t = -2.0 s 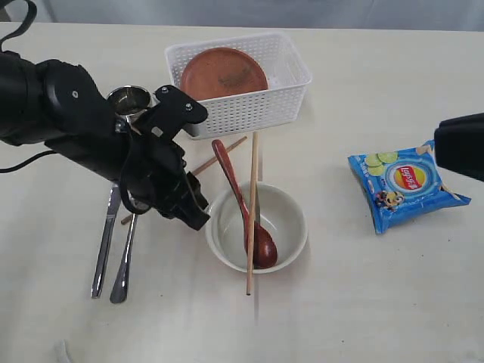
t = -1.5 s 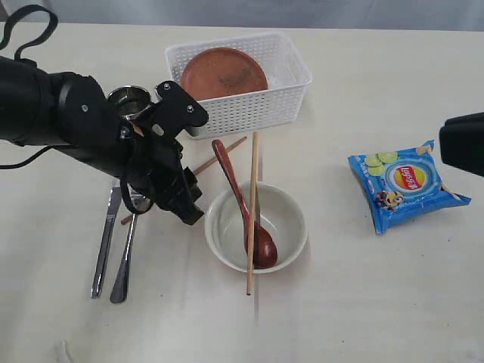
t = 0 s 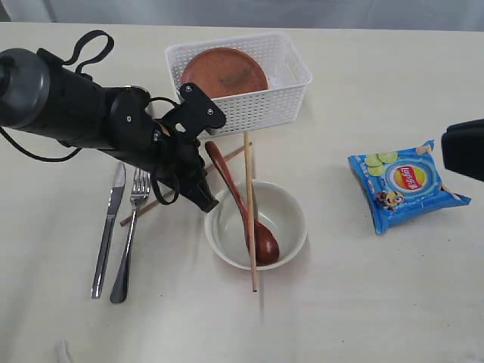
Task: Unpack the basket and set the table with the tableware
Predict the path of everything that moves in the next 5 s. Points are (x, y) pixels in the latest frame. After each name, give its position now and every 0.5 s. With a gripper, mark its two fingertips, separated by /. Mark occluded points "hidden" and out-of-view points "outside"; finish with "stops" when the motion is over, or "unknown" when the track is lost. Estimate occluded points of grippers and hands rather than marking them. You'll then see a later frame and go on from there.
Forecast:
darker wooden chopstick: (186, 184) (202, 166) (209, 150) (211, 119) (235, 147) (266, 191) (263, 203) (257, 208) (262, 214) (255, 210) (248, 209)
lighter wooden chopstick: (250, 212) (252, 212) (252, 212) (252, 212) (252, 212) (252, 212) (252, 212) (257, 211) (271, 208) stops
robot's left gripper: (204, 176)/(205, 177) (220, 155)/(222, 157) (223, 144)/(224, 146) (226, 121)/(227, 122) (251, 177)/(253, 176) (273, 172)/(275, 171) (263, 188)/(266, 188) (255, 186)/(258, 185) (260, 193)/(263, 192) (269, 177)/(272, 177) (246, 192)/(248, 191)
robot's right gripper: (442, 149)/(442, 149) (443, 154)/(443, 154) (443, 154)/(443, 154) (443, 156)/(443, 156) (442, 156)/(442, 156) (444, 176)/(444, 176) (444, 179)/(444, 179) (444, 179)/(444, 179) (445, 180)/(445, 180) (449, 199)/(449, 199) (449, 199)/(449, 199)

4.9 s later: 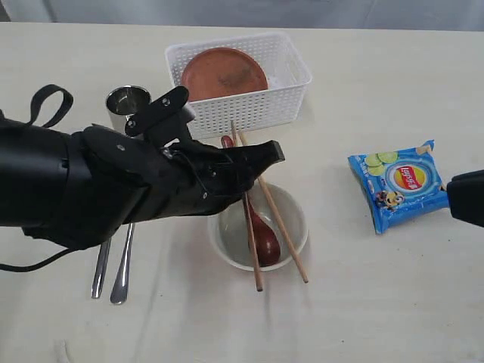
darker wooden chopstick: (247, 206) (256, 225) stops
robot's left gripper: (244, 183)/(246, 182) (237, 200)/(259, 192) (230, 131)/(256, 124) (89, 9)/(90, 9) outside outside outside outside outside outside (84, 193)/(84, 193)
robot's right gripper: (449, 199)/(449, 199) (449, 199)/(449, 199) (404, 212)/(420, 201) (273, 220)/(317, 201) (239, 223)/(278, 207) (241, 236)/(280, 221) (245, 235)/(273, 224) (247, 235)/(272, 226) (235, 228)/(280, 213) (237, 51)/(290, 49) (247, 65)/(280, 70)

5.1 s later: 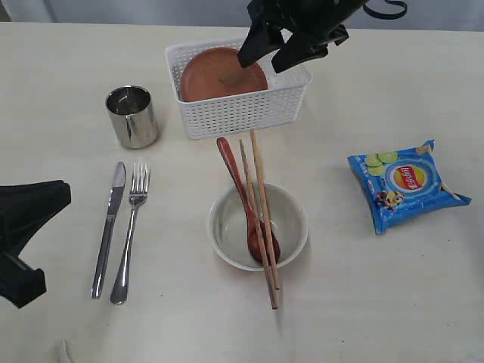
robot's left gripper: (73, 193)/(73, 193) (80, 203)/(80, 204) (75, 198)/(75, 198) outside outside outside outside outside outside outside outside
robot's right gripper: (240, 62)/(272, 68) (234, 56)/(266, 63) (234, 55)/(266, 62) (235, 44)/(268, 50) (236, 36)/(269, 42) stops

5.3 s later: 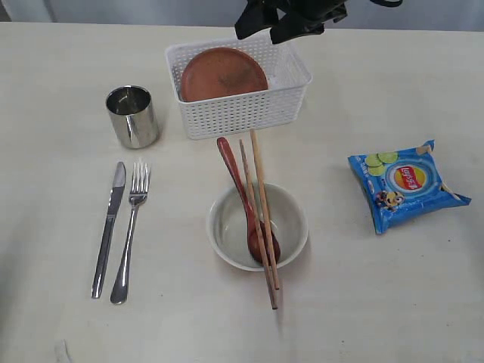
white plastic basket: (238, 85) (238, 85) (238, 85) (238, 85) (238, 85) (233, 86) (261, 80) (281, 76) (280, 76) (273, 76) (276, 69)
brown round plate: (225, 81) (225, 81) (225, 81) (225, 81) (225, 81) (218, 81) (243, 75) (262, 70) (260, 71) (259, 67) (294, 50)
robot's right gripper: (237, 32)/(270, 38) (235, 16)/(269, 28) (240, 16)/(274, 29) (240, 37)/(269, 44) (227, 69)/(253, 64) (229, 71)/(238, 69) (310, 60)/(311, 60) (274, 51)/(299, 50) (271, 65)/(298, 63) (275, 68)/(283, 68) (320, 31)/(326, 29)

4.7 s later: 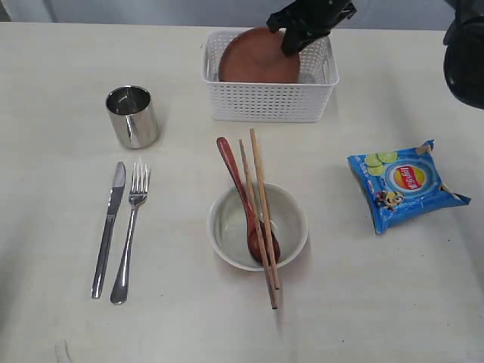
darker wooden chopstick: (258, 225) (258, 225) (258, 225) (258, 225) (258, 225) (258, 225) (258, 225) (258, 225) (258, 225) (258, 225) (248, 231)
lighter wooden chopstick: (265, 209) (265, 209) (265, 209) (265, 209) (265, 209) (265, 209) (265, 209) (265, 209) (265, 209) (265, 209) (256, 215)
white bowl: (257, 226) (257, 226) (257, 226) (257, 226) (257, 226) (257, 226) (257, 226) (257, 226) (257, 226) (258, 226) (248, 232)
white plastic basket: (270, 76) (278, 67) stops
brown round plate: (259, 65) (305, 36) (302, 3) (310, 29) (329, 103) (301, 131) (251, 147) stops
robot's right gripper: (285, 53)/(291, 52) (326, 15)/(333, 13) outside outside (365, 92)/(372, 93) (334, 125)/(341, 126) (290, 143)/(294, 143) (284, 139)/(298, 140) (290, 125)/(308, 124) (316, 184)/(316, 184) (276, 198)/(276, 198)

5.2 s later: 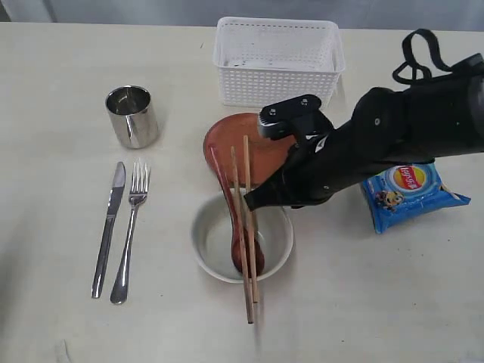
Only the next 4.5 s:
blue bag of chips: (405, 185) (405, 185) (405, 185) (405, 185) (363, 158) (322, 132) (286, 127) (252, 127) (242, 128) (240, 131)
robot's right gripper: (277, 196)/(277, 196) (332, 132)/(367, 133) (429, 165)/(474, 169) (416, 176)/(458, 182) (425, 176)/(425, 176) (349, 129)/(350, 129) (299, 107)/(300, 107) (270, 122)/(270, 122) (260, 126)/(260, 126) (244, 125)/(272, 128)

